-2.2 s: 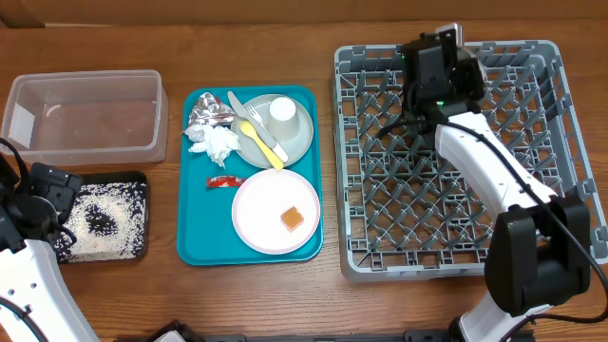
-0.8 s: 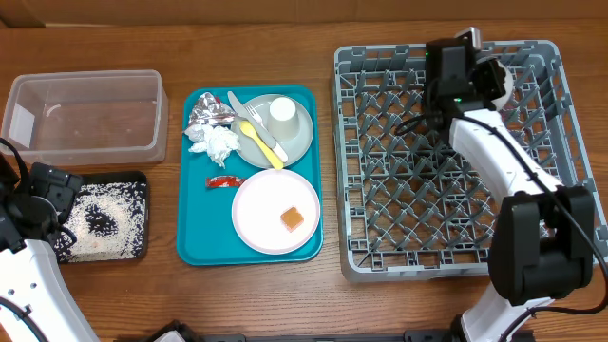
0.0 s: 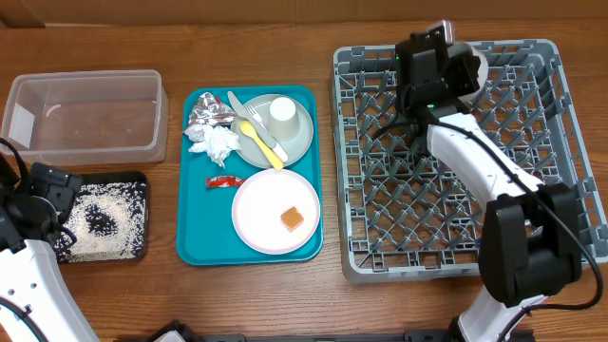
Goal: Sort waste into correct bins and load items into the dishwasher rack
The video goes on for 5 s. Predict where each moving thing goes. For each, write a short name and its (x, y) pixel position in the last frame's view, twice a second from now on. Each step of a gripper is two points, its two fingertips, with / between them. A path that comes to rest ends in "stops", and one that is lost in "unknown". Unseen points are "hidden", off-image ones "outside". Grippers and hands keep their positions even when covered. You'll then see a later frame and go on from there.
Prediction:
white bowl: (467, 71) (481, 75) (491, 80) (486, 86) (444, 99) (431, 105) (426, 104) stops
robot's right gripper: (476, 63)/(477, 63) (485, 79)/(485, 78) (504, 65)/(505, 65) (498, 84)/(500, 83) (432, 89)/(455, 77) (425, 60)/(468, 65) (443, 93)/(445, 94) (419, 106)/(420, 107) (397, 56)/(437, 69) (436, 43)/(475, 64) (510, 52)/(552, 82)

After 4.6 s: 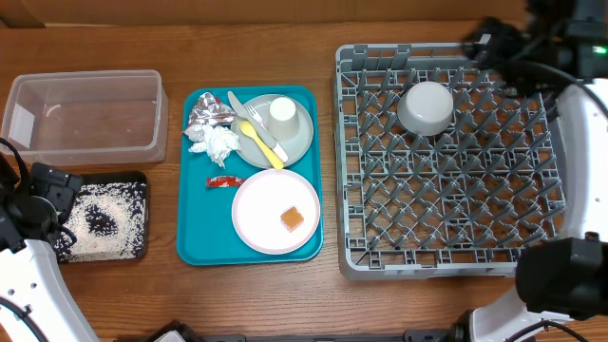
robot's left gripper: (41, 245)/(64, 187) (41, 245)/(64, 187) (73, 229)/(88, 172) (136, 212)/(165, 168) (203, 191)/(252, 174) (231, 205)/(282, 198) (219, 212)/(267, 206) (199, 215)/(244, 204) (214, 233)/(254, 225) (226, 231)/(254, 226) (233, 235)/(239, 234)
robot's right gripper: (465, 45)/(506, 70) (511, 52)/(553, 82) stops

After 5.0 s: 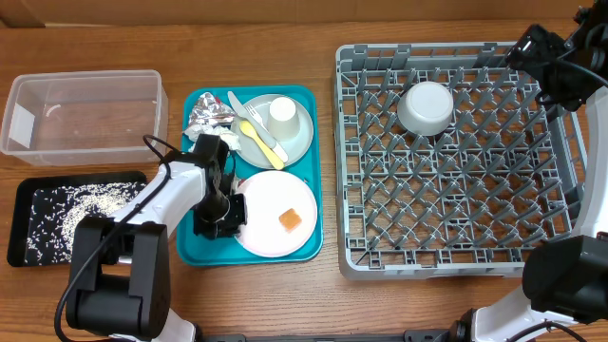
pale pink plate: (274, 214) (275, 219) (279, 205) (248, 201) (237, 203) (237, 203) (236, 203) (236, 203) (233, 205) (226, 210) (218, 223)
orange food piece: (290, 220) (290, 230) (295, 216) (267, 210) (257, 211) hidden hidden hidden hidden hidden hidden
robot's left gripper: (233, 235)/(239, 234) (232, 228)/(232, 228) (236, 215)/(236, 215) (206, 214)/(207, 214) (188, 227)/(208, 220) (223, 230)/(240, 226) (256, 221)/(294, 227) (248, 236)/(279, 243) (246, 240)/(272, 246) (255, 234)/(267, 237) (257, 237)/(257, 238)

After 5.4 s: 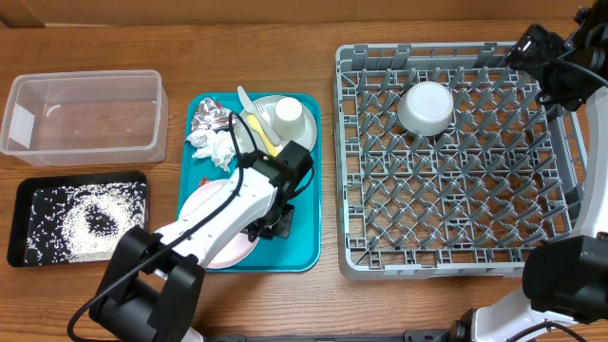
pale pink plate: (219, 224) (210, 215) (179, 213) (140, 216) (109, 210) (98, 197) (89, 187) (84, 181) (79, 176) stops
orange food piece: hidden hidden (154, 242) (138, 245) (115, 239) (107, 225) (101, 214) (99, 208) (95, 204) (96, 215) (121, 247)
robot's left gripper: (260, 232)/(260, 232) (263, 214)/(263, 214) (217, 197)/(217, 197) (181, 193)/(181, 193) (139, 180)/(139, 180) (131, 159)/(131, 159) (99, 162)/(100, 162) (97, 158)/(97, 158) (92, 164)/(92, 164) (94, 165)/(94, 165) (93, 170)/(93, 170)

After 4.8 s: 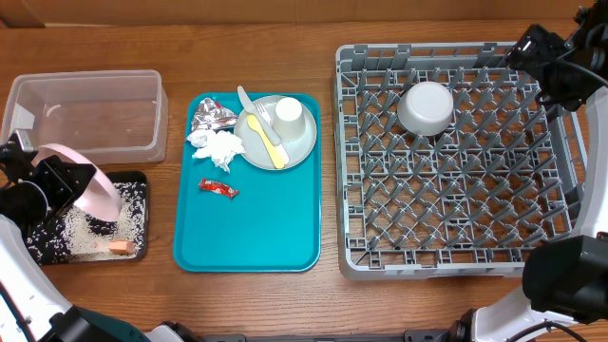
pale pink plate: (78, 182) (78, 161) (201, 183) (227, 198) (242, 208) (255, 214) stops
robot's left gripper: (93, 169)/(93, 169) (103, 149)/(103, 149) (239, 177)/(239, 177) (270, 195)/(270, 195) (285, 204)/(285, 204) (281, 207)/(286, 207) (232, 178)/(285, 179) (135, 173)/(186, 150) (95, 179)/(141, 145) stops
robot's right gripper: (511, 53)/(553, 82) (511, 52)/(553, 82) (511, 53)/(553, 82) (511, 53)/(553, 82) (511, 53)/(553, 82) (511, 53)/(553, 82) (511, 53)/(553, 82) (495, 57)/(534, 87) (366, 106)/(405, 110) (282, 174)/(316, 159) (280, 191)/(307, 179)

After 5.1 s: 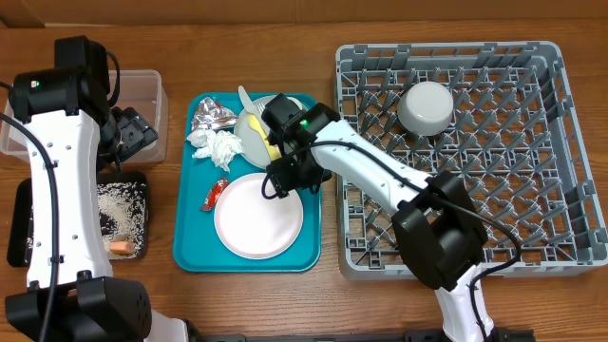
pale pink plate: (258, 216) (258, 216) (256, 210) (281, 160) (361, 66) (409, 49) (408, 64) (404, 76) (395, 83) (387, 91) (381, 98)
red candy wrapper: (215, 194) (215, 194) (210, 192) (198, 182) stops
robot's right gripper: (279, 193)/(306, 182) (281, 201)/(305, 190) (292, 196)/(292, 196) (313, 155)/(313, 155) (440, 57)/(440, 57) (461, 54)/(461, 54) (447, 70)/(447, 70) (451, 74)/(451, 74) (420, 83)/(421, 83) (376, 93)/(420, 92) (406, 79)/(426, 82)

